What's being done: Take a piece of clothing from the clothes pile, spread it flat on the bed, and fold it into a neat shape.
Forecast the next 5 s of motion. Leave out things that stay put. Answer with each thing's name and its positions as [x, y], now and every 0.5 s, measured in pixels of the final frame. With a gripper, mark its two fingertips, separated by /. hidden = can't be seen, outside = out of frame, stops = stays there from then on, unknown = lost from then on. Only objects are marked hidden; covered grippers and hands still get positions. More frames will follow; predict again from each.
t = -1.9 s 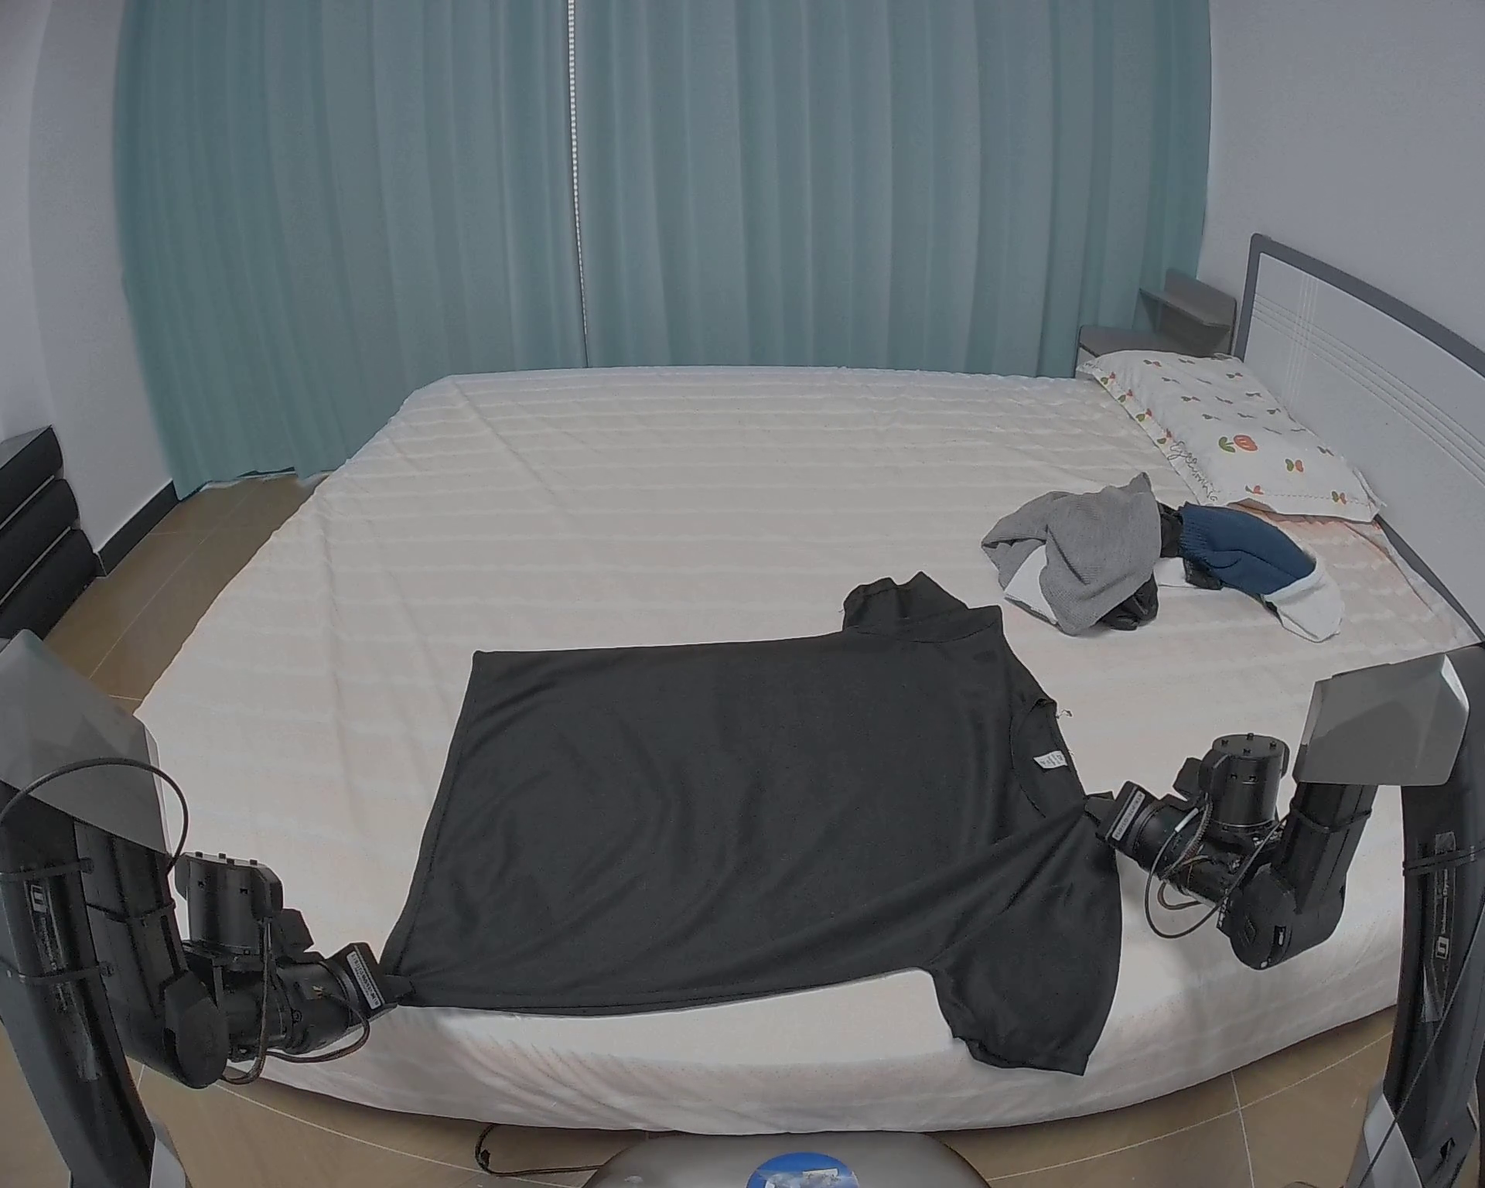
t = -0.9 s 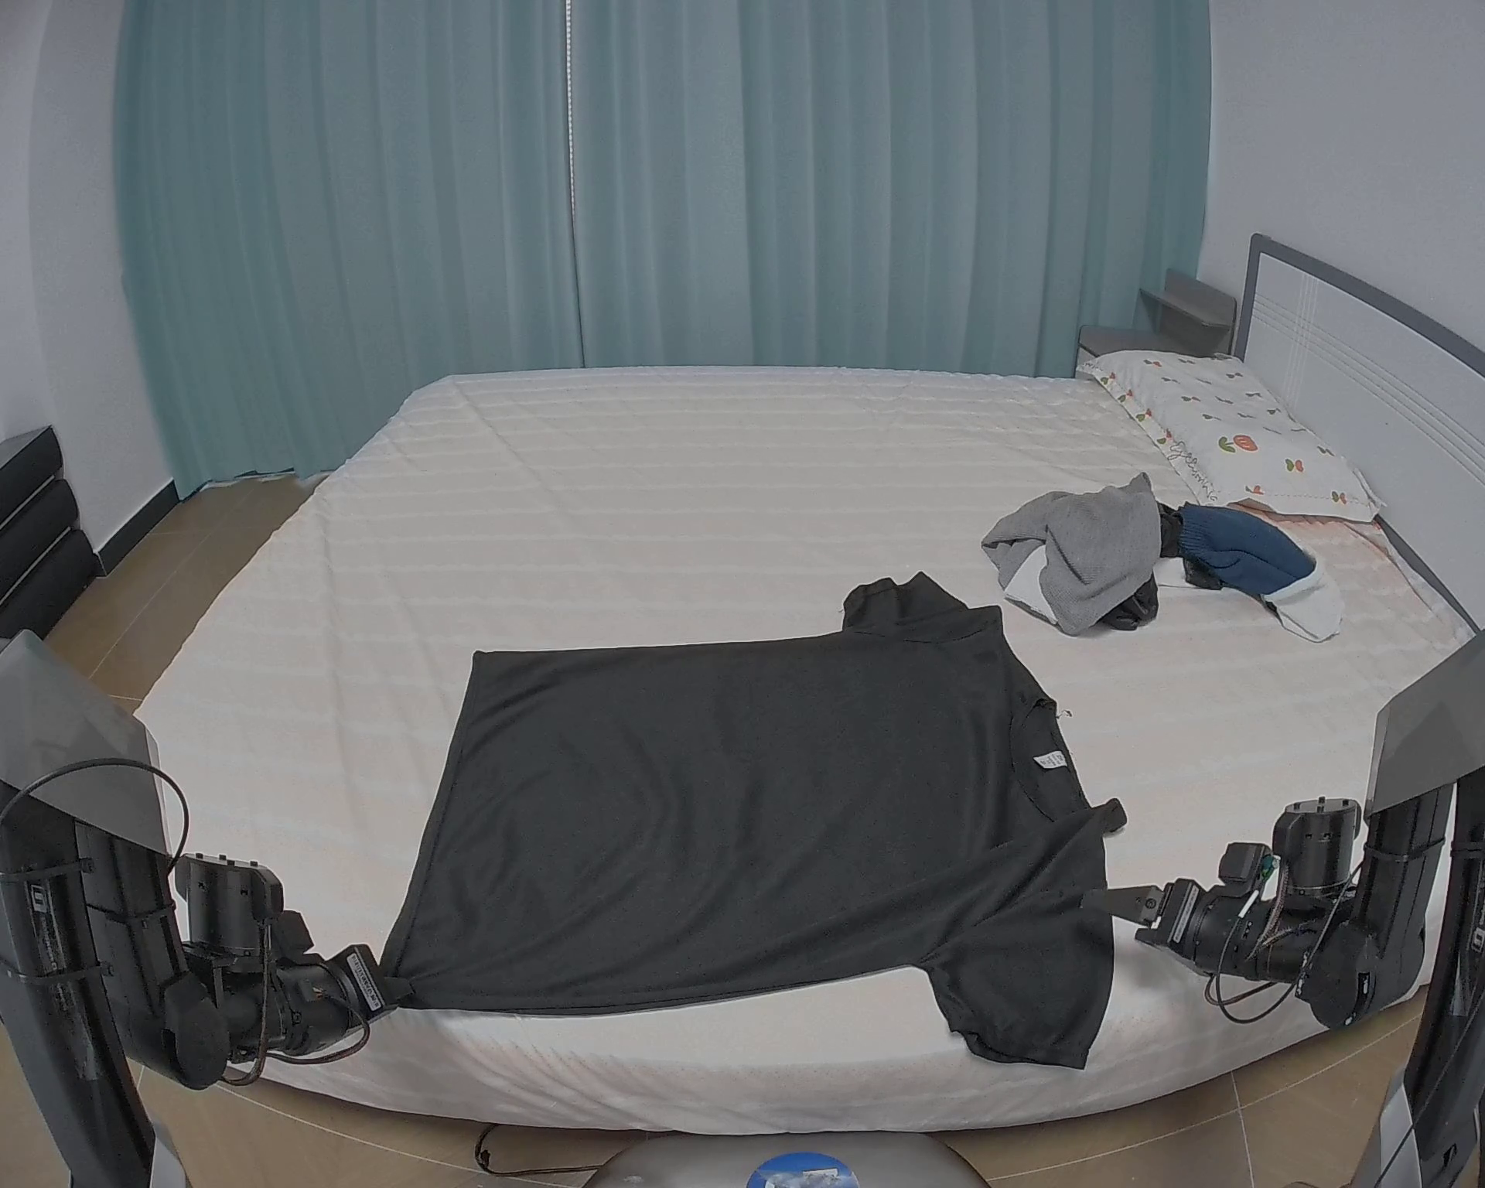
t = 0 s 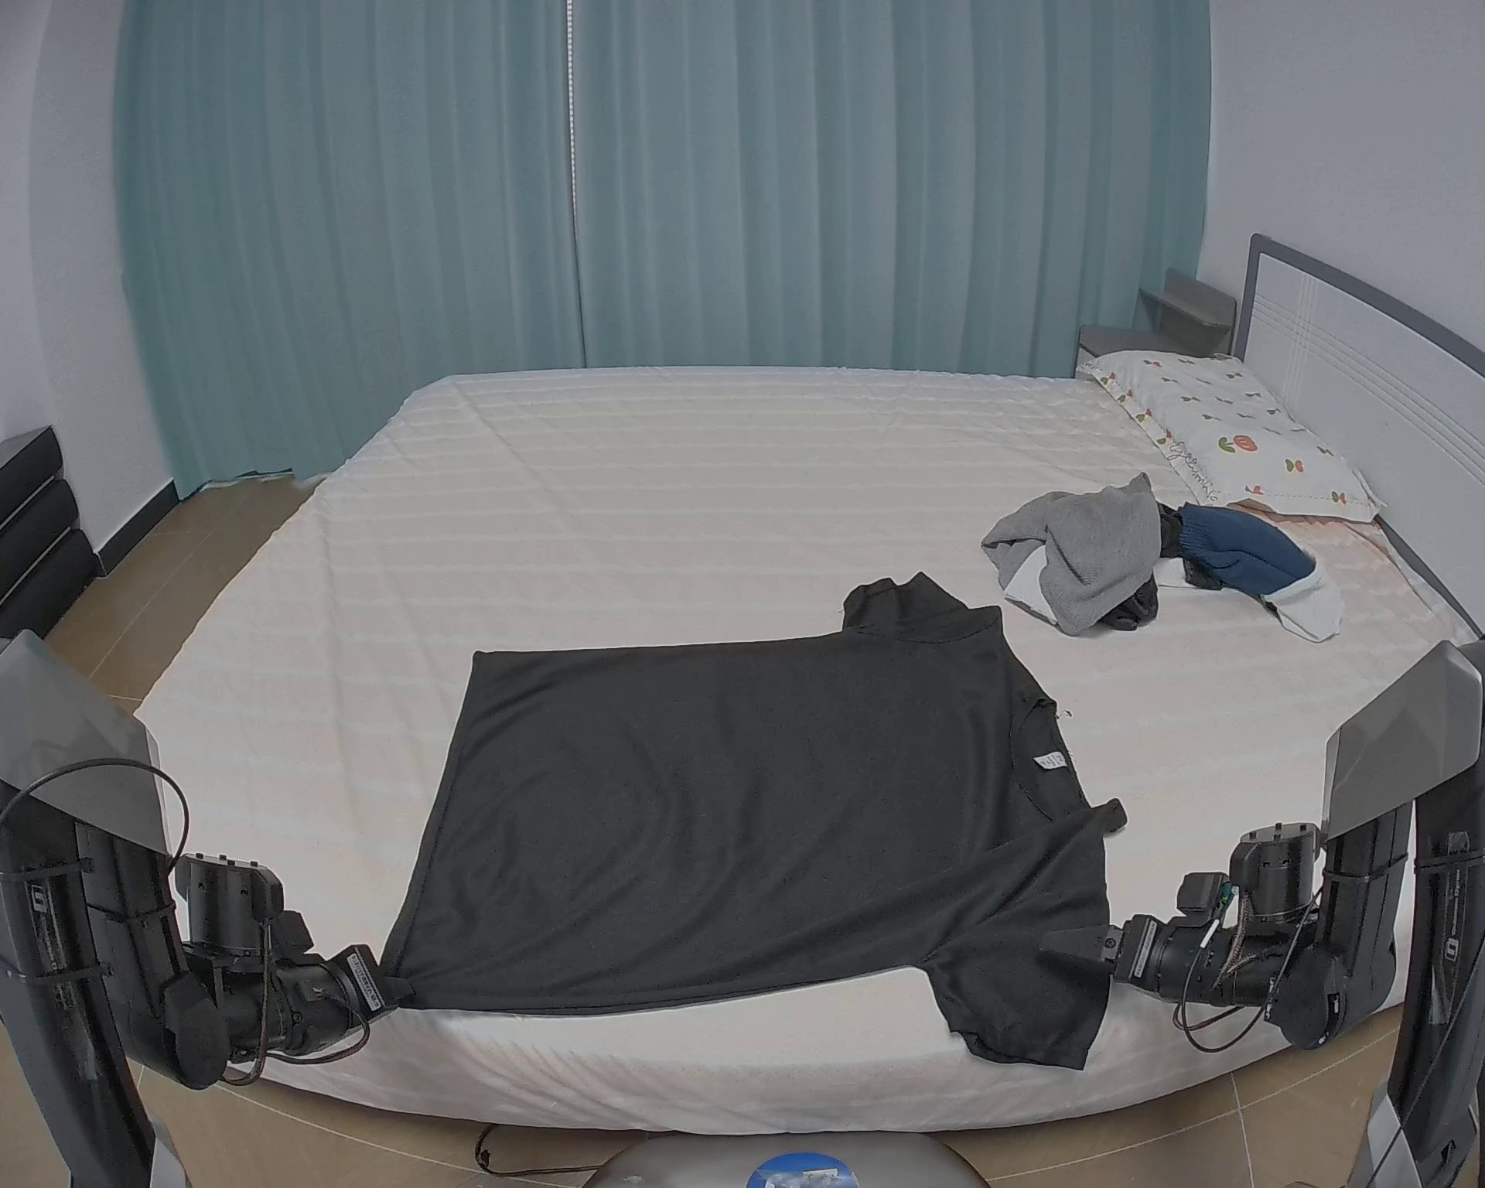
black T-shirt: [775, 826] [781, 832] [785, 840] [789, 855] [791, 881] [793, 910] [794, 914] [798, 852] stops
robot's left gripper: [402, 991]/[407, 988] [403, 990]/[408, 987] [394, 981]/[399, 979] [379, 993]/[384, 991] [372, 1028]/[378, 1027] [352, 1057]/[359, 1058] [337, 1051]/[344, 1051] [339, 933]/[345, 931] [345, 877]/[351, 875] [338, 896]/[344, 893] [356, 875]/[362, 872]
robot's right gripper: [1048, 933]/[1096, 955] [1105, 959]/[1108, 960] [1126, 1011]/[1129, 1012] [1148, 1035]/[1152, 1036] [1163, 1058]/[1167, 1059] [1180, 1073]/[1185, 1073] [1193, 1067]/[1198, 1067] [1195, 917]/[1199, 918] [1195, 884]/[1199, 885] [1205, 929]/[1209, 930] [1175, 868]/[1179, 869]

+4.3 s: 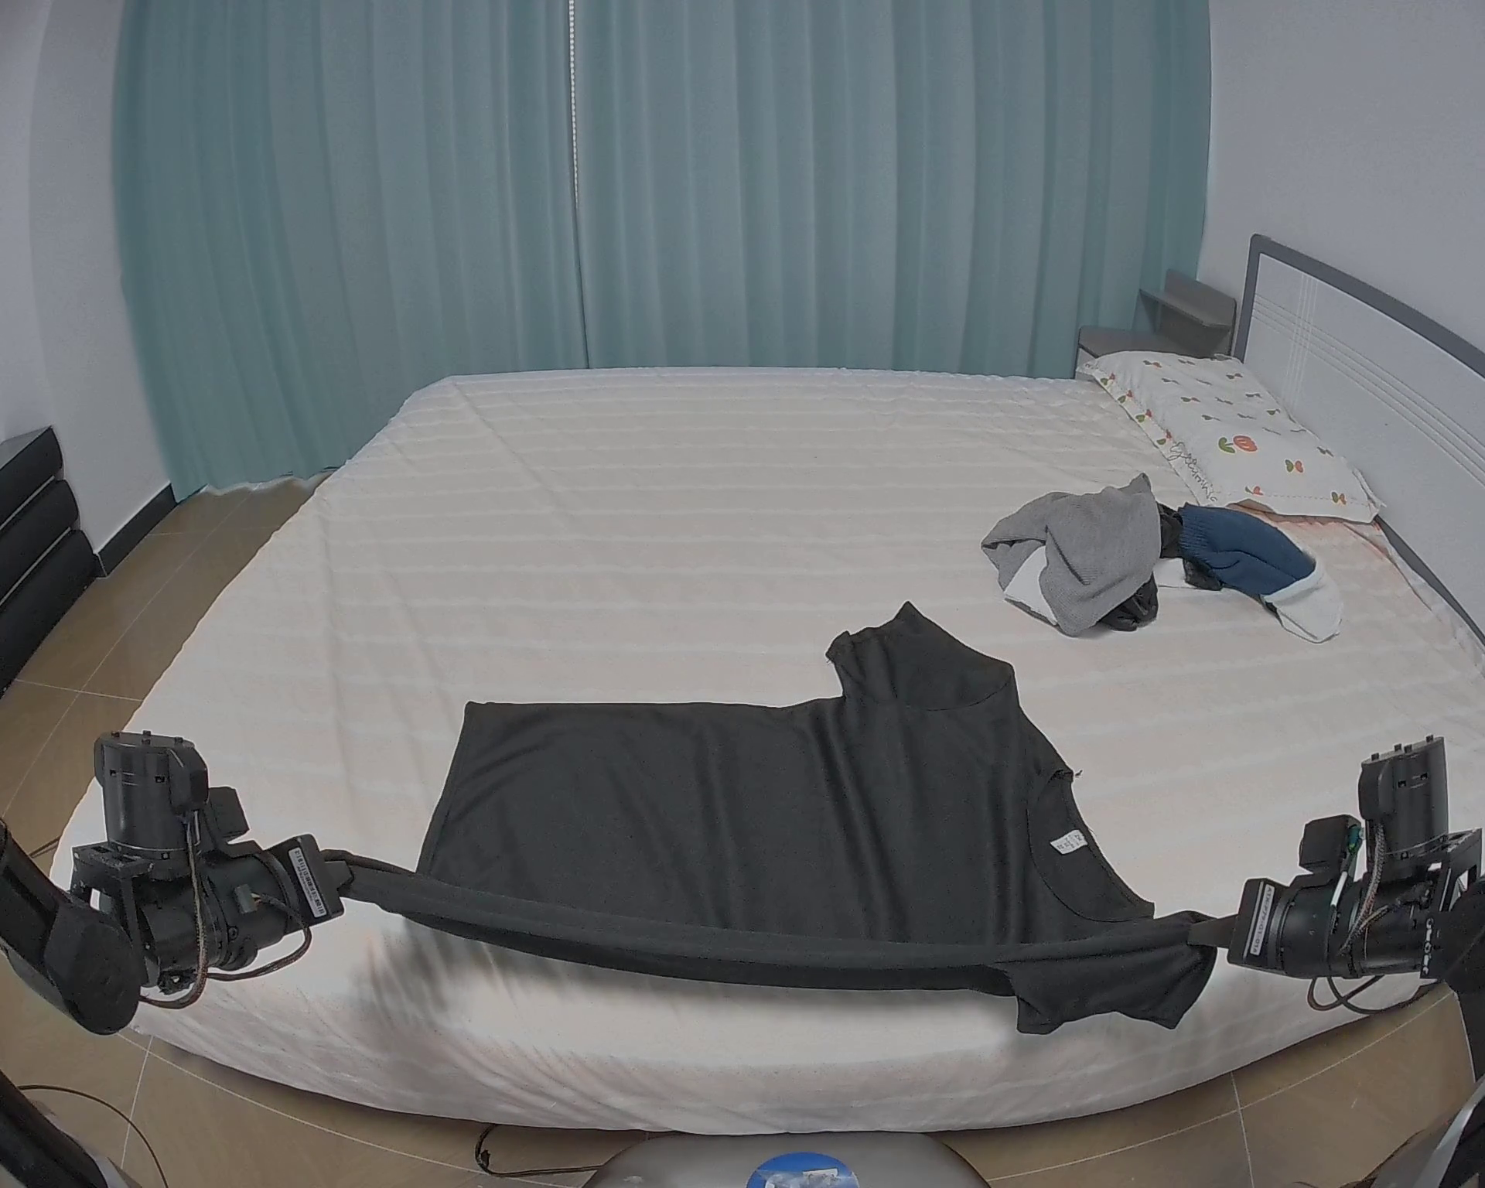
robot's left gripper: [336, 879]/[343, 877] [347, 887]/[353, 885] [380, 856]/[386, 854] [406, 856]/[412, 854] [414, 864]/[434, 856] [377, 873]/[456, 829] [379, 917]/[443, 846] [396, 950]/[452, 875] [397, 969]/[454, 897] stops
robot's right gripper: [1201, 925]/[1205, 926] [1190, 896]/[1194, 897] [1143, 839]/[1147, 841] [1114, 828]/[1118, 830] [1088, 827]/[1104, 835] [1077, 778]/[1139, 840] [1067, 836]/[1120, 917] [1052, 853]/[1099, 935] [1039, 863]/[1088, 941] [1058, 888]/[1076, 915] [1076, 886]/[1079, 891]

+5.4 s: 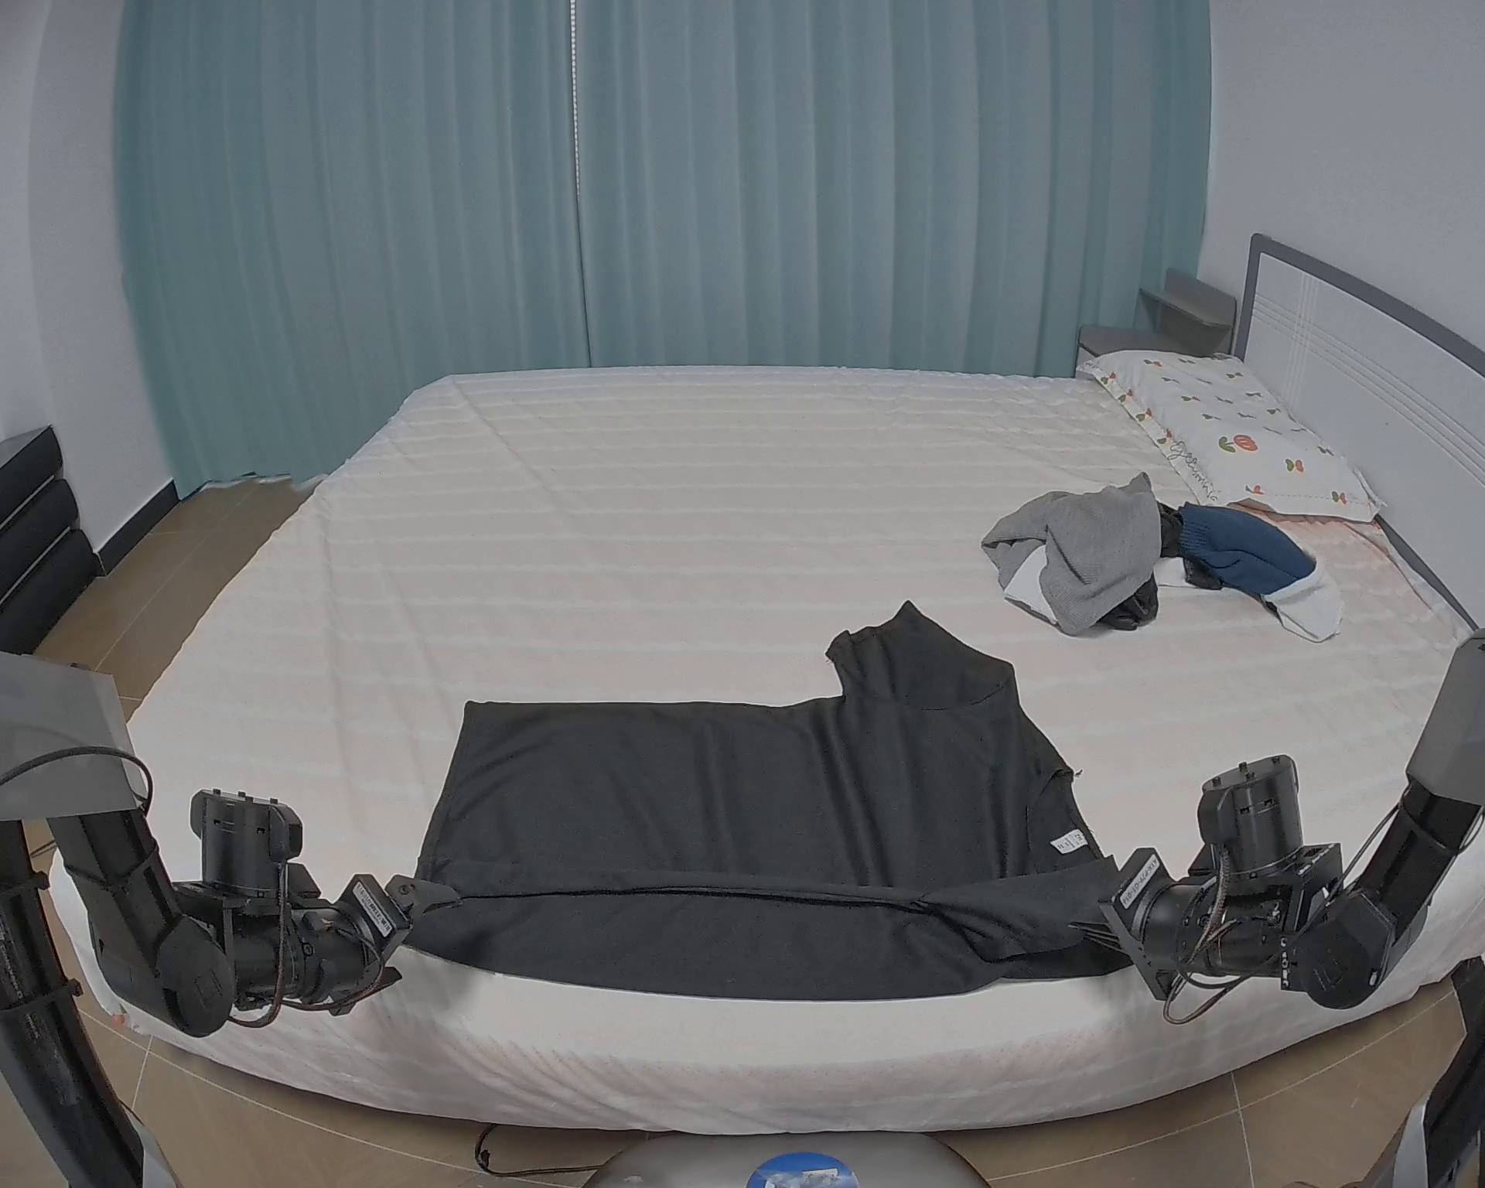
black T-shirt: [787, 842] [788, 842] [789, 842] [800, 842] [816, 855] [822, 881] [824, 898] stops
robot's left gripper: [398, 972]/[454, 900] [398, 971]/[455, 899] [395, 971]/[453, 899] [392, 962]/[447, 886] [399, 955]/[455, 879] [443, 931]/[506, 854] [497, 977]/[578, 912] [493, 927]/[572, 858] [446, 854]/[513, 777] [433, 895]/[513, 838] [447, 904]/[530, 851]
robot's right gripper: [1081, 908]/[1084, 912] [1064, 894]/[1119, 967] [1058, 823]/[1110, 904] [1078, 818]/[1123, 899] [1081, 814]/[1125, 896] [1082, 813]/[1126, 895] [1082, 819]/[1127, 900] [1082, 819]/[1127, 900] [1089, 817]/[1133, 898] [1116, 806]/[1161, 885] [1143, 803]/[1189, 876]

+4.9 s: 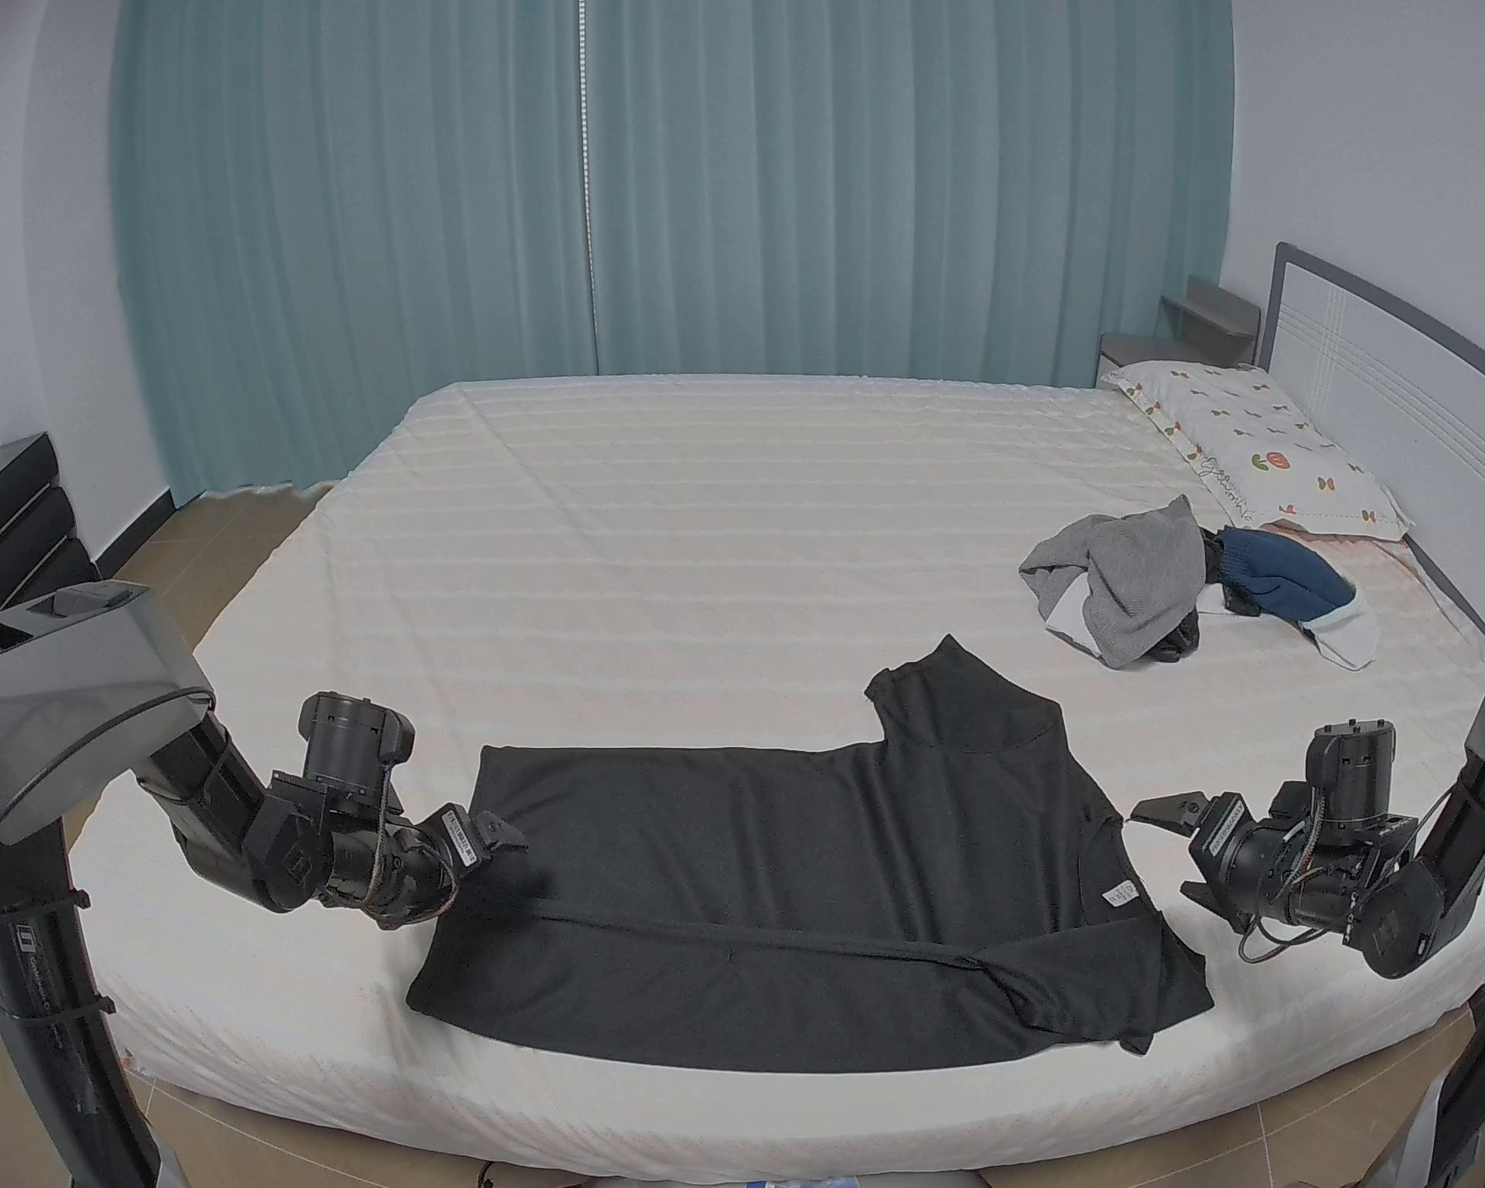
robot's left gripper: [443, 902]/[526, 848] [482, 886]/[493, 879] [463, 883]/[468, 880] [431, 884]/[503, 834] [452, 894]/[534, 841] [456, 908]/[541, 859] [441, 901]/[529, 853] [452, 909]/[542, 863] [486, 908]/[521, 891] [477, 895]/[482, 892] [445, 861]/[514, 813]
robot's right gripper: [1141, 803]/[1187, 877] [1155, 806]/[1204, 875] [1137, 861]/[1194, 913] stops

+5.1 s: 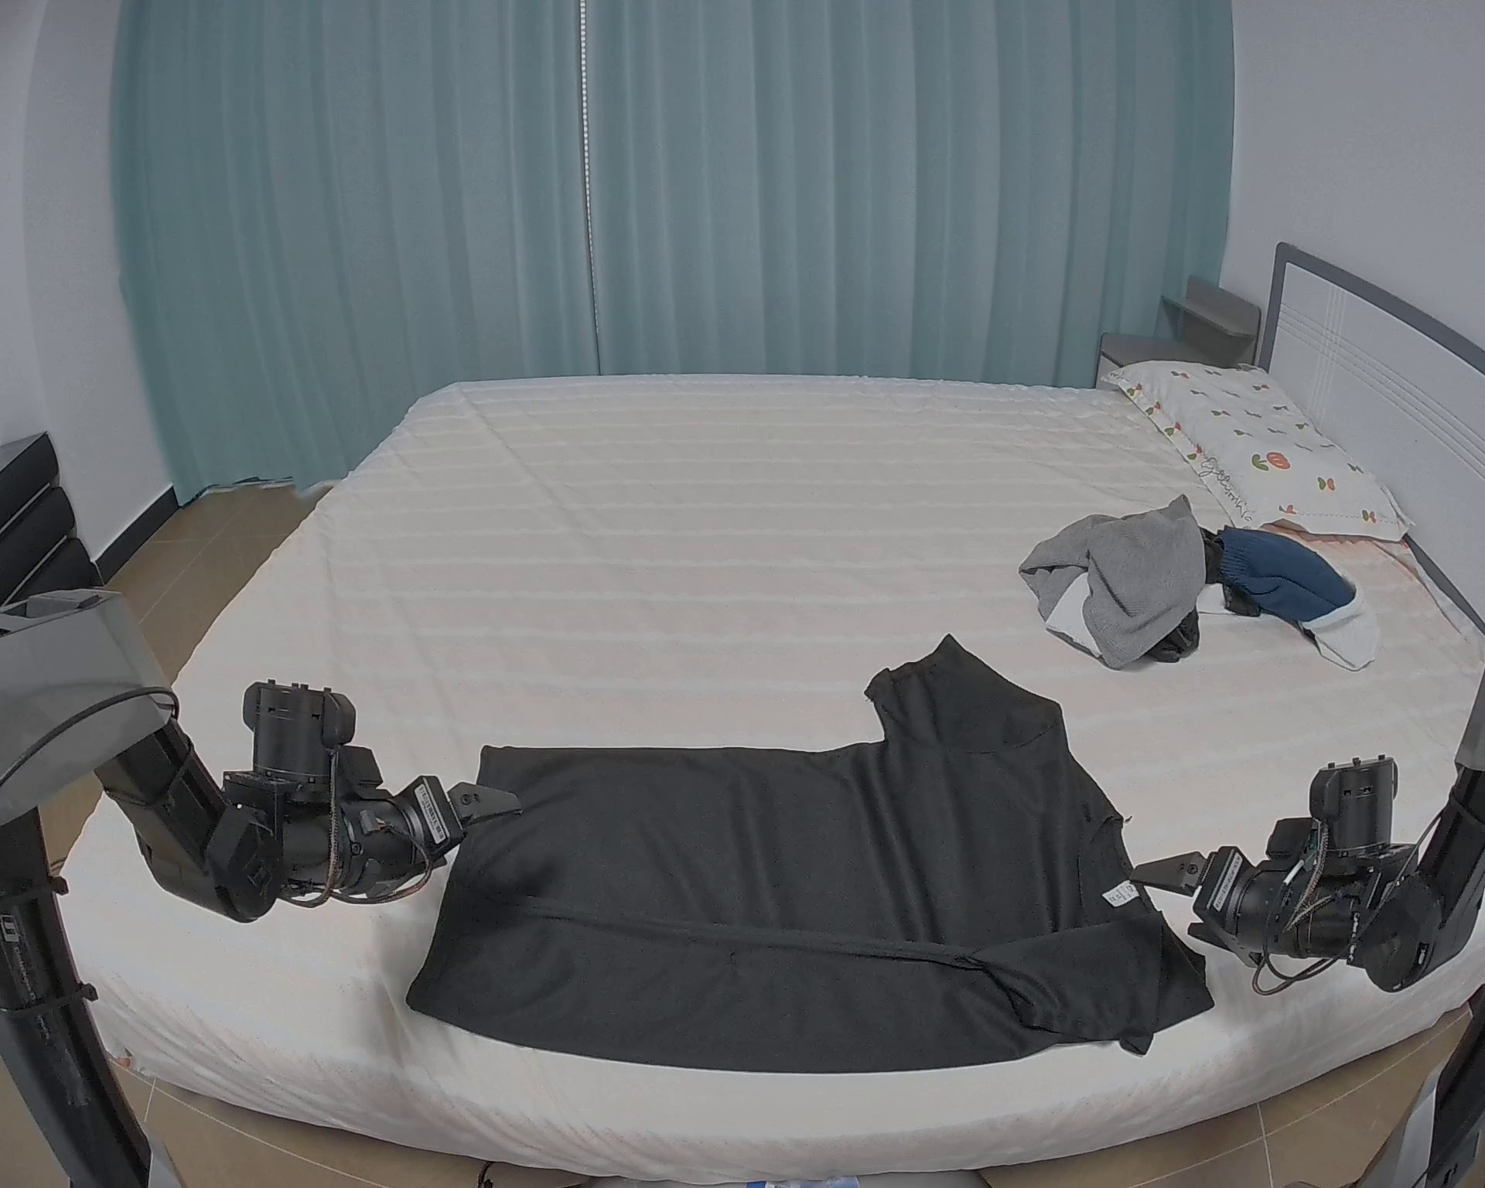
robot's left gripper: [450, 859]/[522, 809] [465, 850]/[535, 827] [468, 884]/[538, 870] [468, 864]/[534, 843] [461, 861]/[528, 836] [461, 885]/[527, 861] [482, 880]/[486, 878] [442, 868]/[446, 866] stops
robot's right gripper: [1138, 866]/[1193, 919] [1137, 868]/[1192, 920] [1136, 869]/[1191, 921] [1135, 868]/[1191, 920] [1135, 869]/[1190, 920] [1136, 865]/[1192, 917] [1136, 868]/[1191, 921] [1125, 886]/[1182, 932] [1121, 880]/[1179, 906] [1098, 866]/[1151, 882] [1092, 887]/[1138, 909]

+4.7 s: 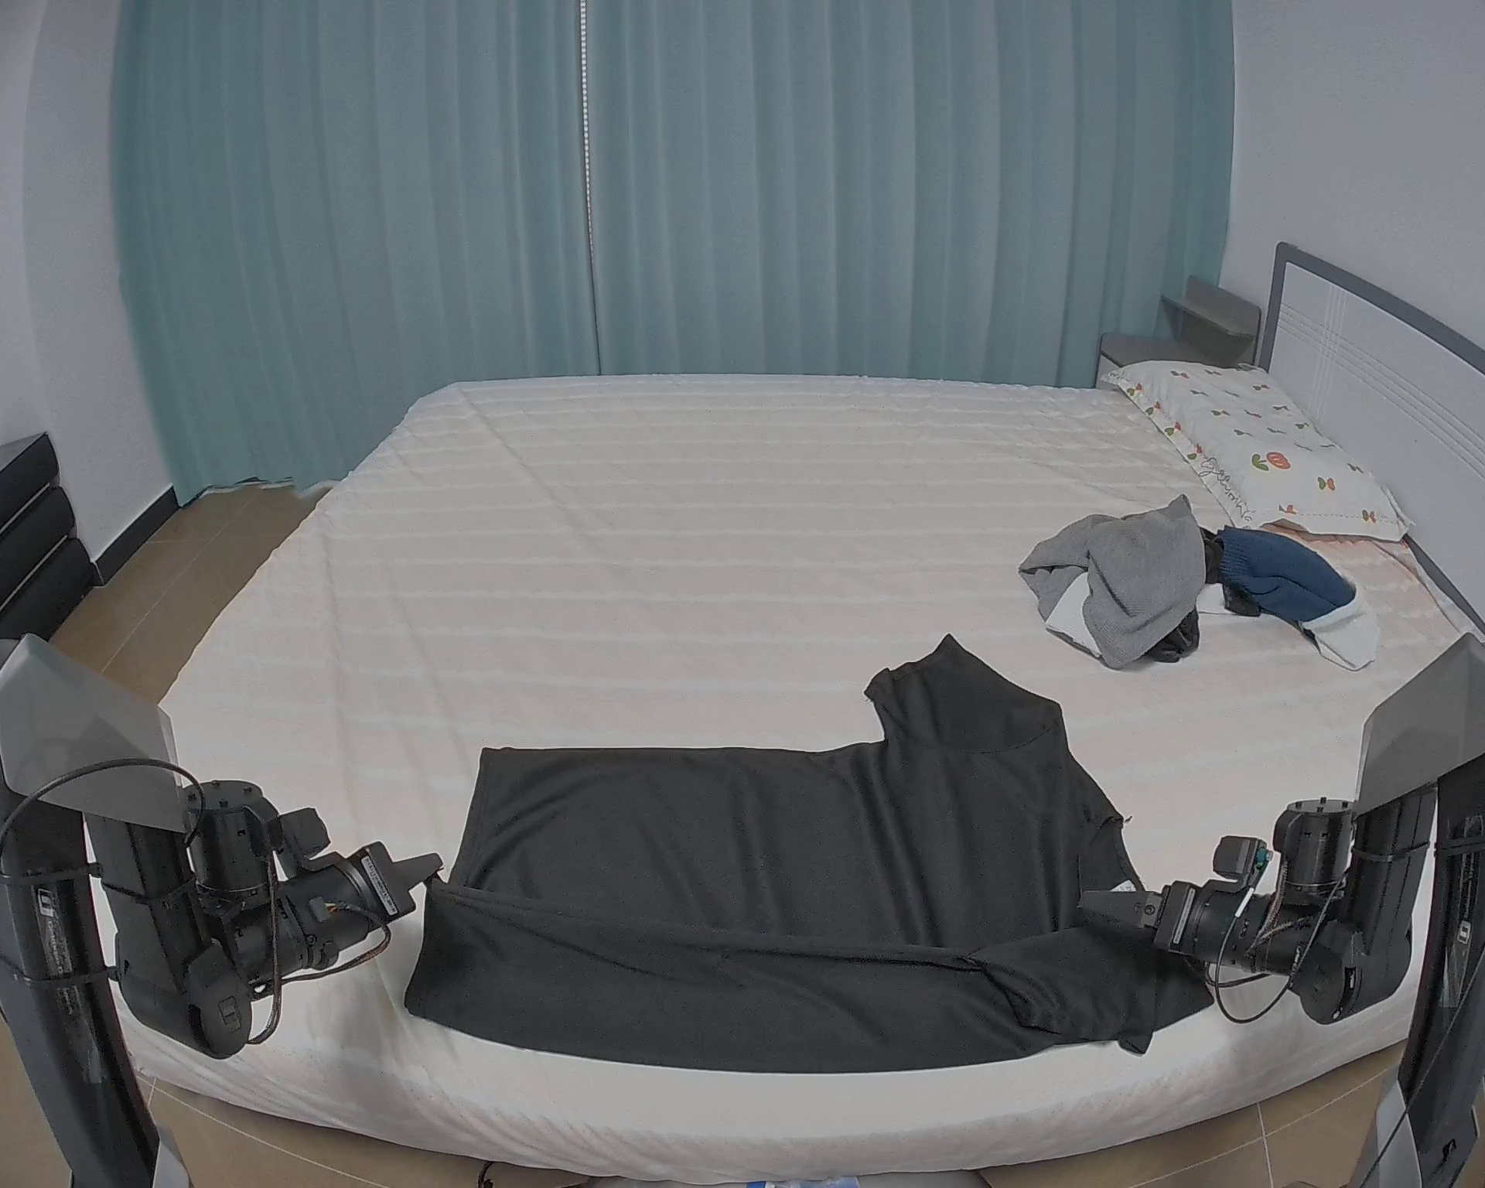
robot's left gripper: [433, 862]/[436, 860] [433, 862]/[437, 860] [433, 860]/[436, 858] [433, 860]/[437, 858] [433, 861]/[437, 859] [433, 861]/[436, 859] [432, 860]/[435, 858] [414, 856]/[417, 854] [384, 873]/[388, 871] [363, 881]/[367, 880] [360, 927]/[364, 926]
robot's right gripper: [1088, 891]/[1138, 908] [1098, 872]/[1143, 895] [1096, 857]/[1141, 879] [1106, 880]/[1146, 903] [1115, 885]/[1154, 907] [1134, 903]/[1138, 905] [1160, 895]/[1163, 896] [1179, 871]/[1182, 872] [1202, 861]/[1204, 862] [1218, 857]/[1220, 859] [1224, 889]/[1226, 890]

